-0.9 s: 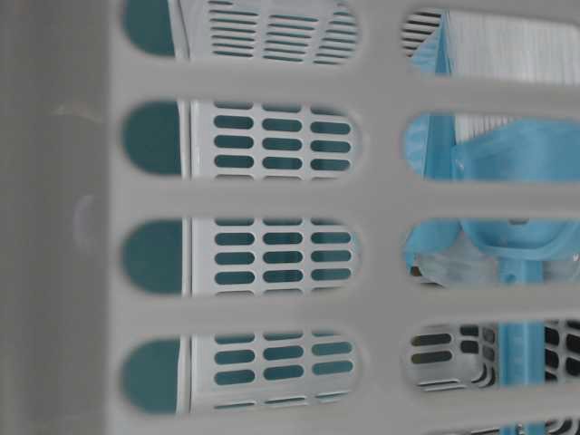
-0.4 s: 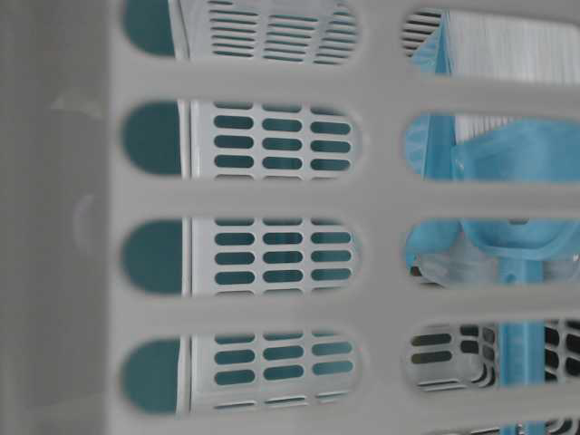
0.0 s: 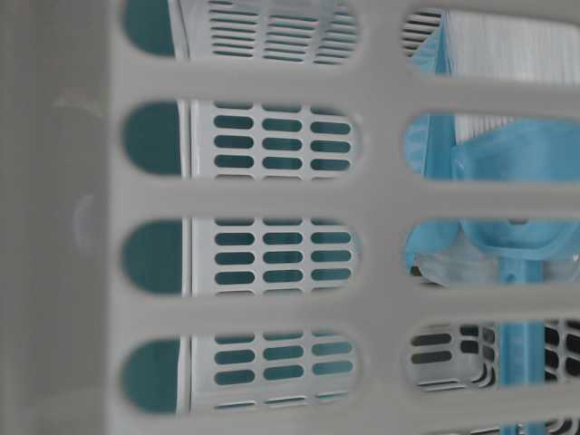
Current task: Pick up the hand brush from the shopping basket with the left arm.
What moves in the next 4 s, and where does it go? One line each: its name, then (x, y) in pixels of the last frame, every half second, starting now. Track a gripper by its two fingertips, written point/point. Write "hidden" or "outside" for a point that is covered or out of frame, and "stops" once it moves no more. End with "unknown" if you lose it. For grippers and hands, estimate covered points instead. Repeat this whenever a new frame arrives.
blue hand brush: (520, 179) (520, 179) (520, 179) (520, 179) (520, 179) (523, 181) (477, 169) hidden hidden
black robot gripper: outside (193, 376)/(188, 362) (345, 379)/(323, 344) (493, 372)/(454, 340) (578, 363)/(538, 339) (578, 355)/(553, 340) (567, 346)/(549, 336) outside outside

